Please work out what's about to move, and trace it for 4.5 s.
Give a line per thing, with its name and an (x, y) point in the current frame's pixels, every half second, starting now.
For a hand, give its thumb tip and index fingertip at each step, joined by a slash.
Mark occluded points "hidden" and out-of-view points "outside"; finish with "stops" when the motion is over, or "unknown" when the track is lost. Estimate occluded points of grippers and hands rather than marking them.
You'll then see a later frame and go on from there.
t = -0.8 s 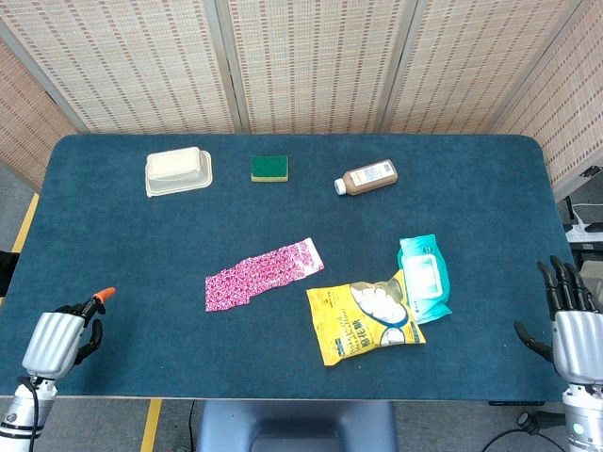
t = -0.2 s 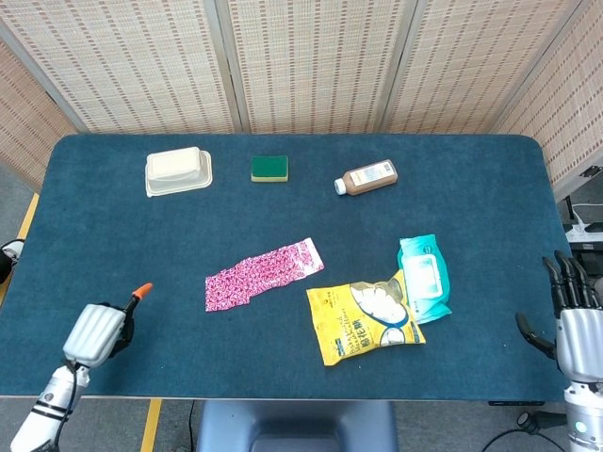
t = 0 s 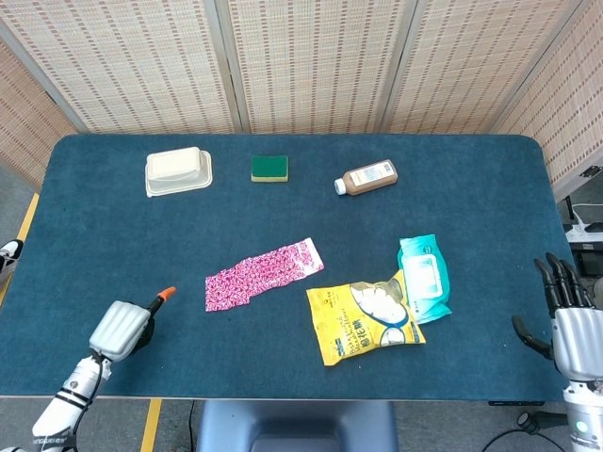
pink patterned playing card: (217, 293) (217, 293) (211, 289) (193, 298) (176, 307) (170, 308) (169, 307) (169, 307) (169, 307) hidden
pink patterned playing card: (223, 289) (223, 289) (223, 289) (223, 289) (223, 289) (223, 289) (223, 289) (216, 284) (202, 274) (192, 267)
left robot hand: (152, 318)/(174, 289) (184, 323)/(204, 296) (185, 320)/(205, 292) (170, 326)/(188, 299) (159, 325)/(176, 294) (186, 322)/(205, 291) (207, 322)/(226, 293) (202, 316)/(219, 287) (191, 308)/(206, 277) (185, 301)/(196, 270)

